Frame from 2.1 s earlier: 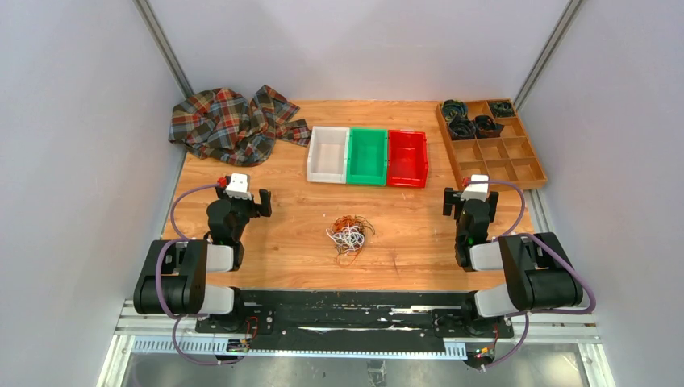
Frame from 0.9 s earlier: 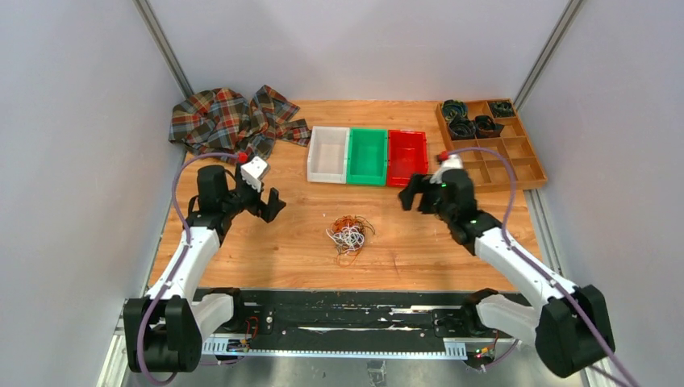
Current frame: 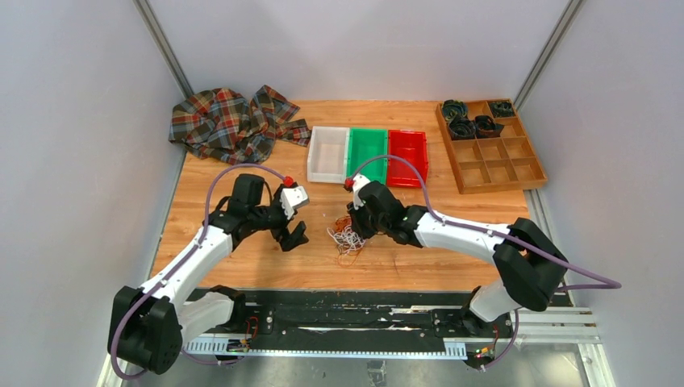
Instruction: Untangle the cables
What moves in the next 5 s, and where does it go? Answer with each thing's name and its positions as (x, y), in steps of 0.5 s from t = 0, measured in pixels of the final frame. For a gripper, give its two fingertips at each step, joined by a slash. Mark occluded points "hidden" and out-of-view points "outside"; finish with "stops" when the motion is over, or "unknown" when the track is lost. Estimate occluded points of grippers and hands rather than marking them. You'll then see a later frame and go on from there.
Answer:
tangled cable bundle: (348, 235) (348, 236) (336, 226) (325, 229) (323, 232) (322, 231) (322, 228) (327, 229) (337, 232) (347, 238) (354, 242)
short white cable: (346, 237) (346, 238) (334, 224) (320, 227) (319, 231) (317, 228) (316, 223) (317, 215) (318, 200) (309, 187) (302, 179)
long white cable: (348, 238) (348, 239) (335, 226) (322, 229) (321, 233) (320, 232) (319, 230) (324, 230) (335, 231) (348, 239) (358, 245)
robot's left gripper: (297, 214)/(309, 239) (296, 207)/(310, 231) (301, 209)/(314, 233) (306, 210)/(316, 234) (314, 222)/(314, 222) (312, 211)/(312, 211) (310, 200)/(310, 200) (305, 187)/(306, 187) (297, 165)/(297, 165) (282, 143)/(282, 143) (287, 148)/(287, 148)
robot's right gripper: (352, 228)/(355, 226) (351, 226)/(351, 226) (328, 204)/(329, 203) (316, 215)/(316, 215) (307, 218)/(307, 218) (324, 218)/(336, 208) (310, 223)/(322, 210) (312, 226)/(321, 218) (335, 241)/(344, 235) (352, 246)/(365, 237) (318, 195)/(336, 177)

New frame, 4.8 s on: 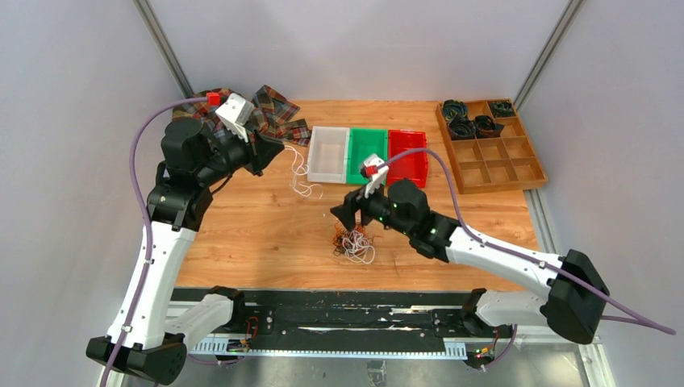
short white cable: (302, 179) (301, 183) (316, 193) (374, 172) (401, 161) stops
robot's left gripper: (284, 144)/(284, 144) (293, 157)/(293, 157) (293, 161)/(299, 166) (285, 163)/(306, 179) (285, 164)/(306, 181) (286, 164)/(306, 181) (285, 167)/(306, 184) (285, 168)/(306, 186) (286, 169)/(306, 187) (288, 174)/(307, 192) (289, 176)/(307, 194)
robot's right gripper: (331, 209)/(349, 195) (297, 190)/(309, 170) (306, 173)/(306, 173) (380, 134)/(381, 134) (401, 136)/(402, 136) (399, 140)/(413, 136) (396, 136)/(412, 133) (392, 154)/(415, 152) (380, 167)/(402, 164) (354, 234)/(371, 225) (356, 228)/(356, 227)

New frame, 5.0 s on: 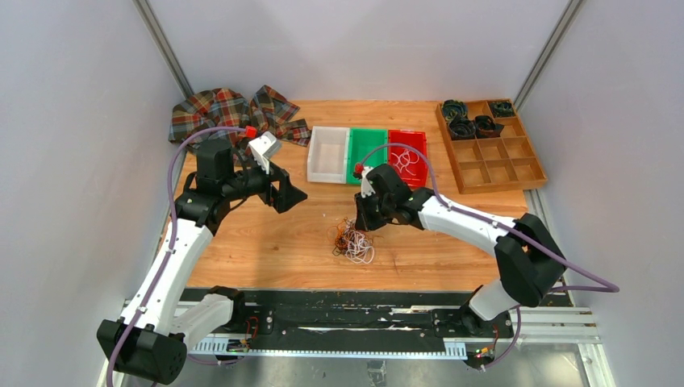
tangled cable bundle: (354, 241) (353, 241) (352, 241) (352, 242) (352, 244) (352, 243) (343, 241) (324, 237) (329, 239) (296, 257) (314, 257)
long white cable: (358, 244) (357, 245) (357, 246) (357, 246) (357, 247) (357, 248) (348, 245) (325, 235) (330, 234) (300, 249) (309, 244)
robot's left gripper: (290, 176)/(307, 194) (290, 177)/(307, 196) (290, 179)/(307, 198) (290, 179)/(307, 199) (295, 183)/(310, 204) (294, 183)/(309, 204) (294, 184)/(309, 204) (293, 183)/(308, 204) (299, 194)/(310, 216) (305, 215)/(307, 238) (305, 224)/(306, 235)
robot's right gripper: (356, 228)/(356, 227) (362, 238)/(367, 236) (358, 240)/(362, 238) (355, 232)/(355, 232) (337, 218)/(340, 216) (350, 255)/(364, 246) (346, 245)/(347, 245) (320, 217)/(321, 216) (311, 223)/(311, 222) (299, 223)/(299, 222) (296, 219)/(296, 218)

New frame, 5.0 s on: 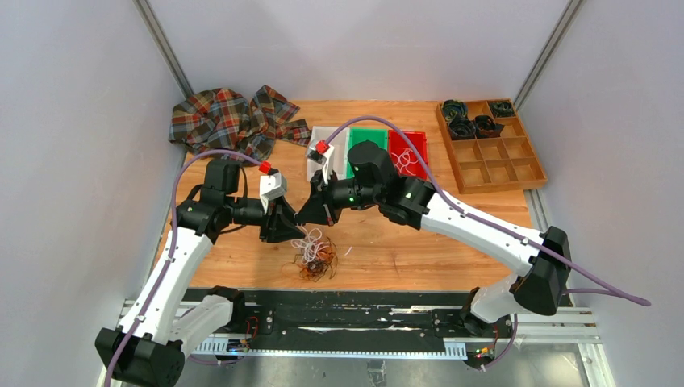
tangled cable bundle: (314, 257) (303, 251) (303, 239) (303, 237) (303, 237) (305, 253) (313, 243) (293, 233) (296, 232) (306, 229) (314, 224)
long white cable: (310, 244) (300, 238) (299, 224) (299, 221) (300, 220) (305, 223) (310, 213) (292, 211) (292, 214) (296, 207) (296, 195)
robot's left gripper: (305, 224)/(306, 235) (304, 222)/(304, 222) (302, 199)/(302, 199) (303, 197)/(303, 197) (304, 192)/(304, 192) (298, 179)/(298, 179) (292, 171)/(292, 172) (293, 172)/(293, 173) (294, 173)/(294, 173) (295, 174)/(295, 174) (287, 153)/(287, 153)
robot's right gripper: (295, 219)/(296, 218) (294, 208)/(294, 207) (314, 210)/(328, 195) (298, 206)/(317, 190) (300, 204)/(320, 192) (335, 231)/(355, 221) (341, 210)/(364, 198) (320, 193)/(340, 178) (285, 207)/(299, 192) (290, 206)/(302, 197) (316, 218)/(327, 212)

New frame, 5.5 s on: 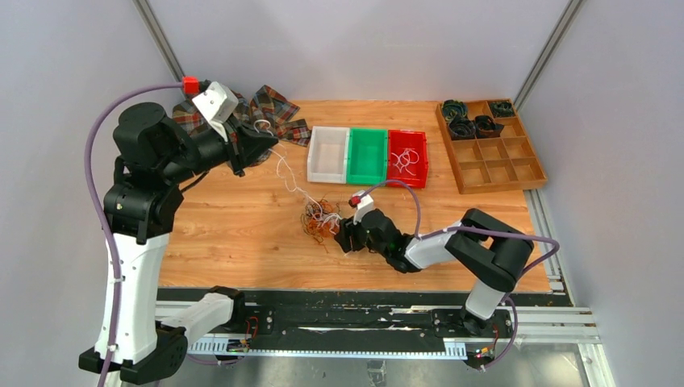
tangled cable bundle: (321, 220) (323, 221) (328, 226) (336, 229) (346, 233) (356, 237) stops
long white cable: (297, 185) (285, 190) (284, 183) (274, 167) (261, 154) (254, 163) (271, 180) (280, 177) (284, 187) (308, 177) (339, 157)
robot's left gripper: (278, 137)/(278, 137) (277, 134)/(277, 134) (278, 135)/(278, 135) (267, 120)/(267, 121) (233, 82)/(233, 83) (257, 100)/(258, 100) (276, 122)/(277, 122) (282, 129)/(282, 130) stops
robot's right gripper: (335, 236)/(348, 228) (340, 234)/(360, 222) (302, 199)/(320, 183) (321, 232)/(334, 221) (338, 241)/(355, 229) (317, 204)/(336, 187) (291, 187)/(307, 164) (279, 192)/(291, 164) (281, 193)/(282, 165) (266, 203)/(262, 180) (273, 174)/(273, 173)

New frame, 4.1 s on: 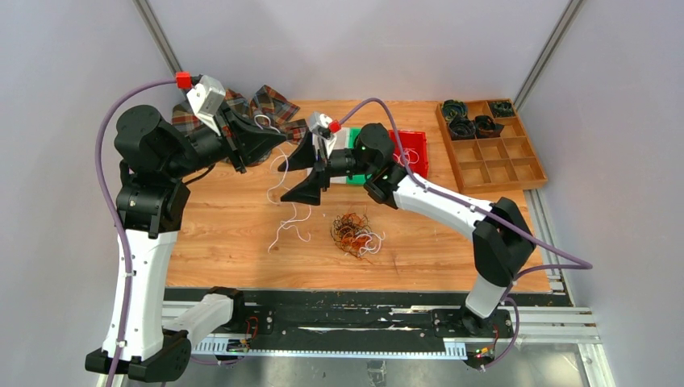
long white cable: (285, 191) (316, 171) (347, 151) (378, 131) (392, 138) (404, 145) (405, 161) (408, 163) (404, 161) (401, 162) (399, 166)
robot's left gripper: (286, 134)/(286, 134) (286, 134)/(286, 134) (279, 128)/(285, 134) (275, 154)/(298, 174) (273, 162)/(297, 182) stops
robot's right gripper: (280, 197)/(277, 170) (264, 194)/(262, 177) (283, 163)/(283, 163) (364, 112)/(364, 111) (398, 111)/(399, 110) (406, 99)/(407, 99) (412, 145)/(413, 144) (415, 144)/(416, 144) (407, 148)/(408, 148) (401, 143)/(418, 140) (372, 143)/(384, 133)

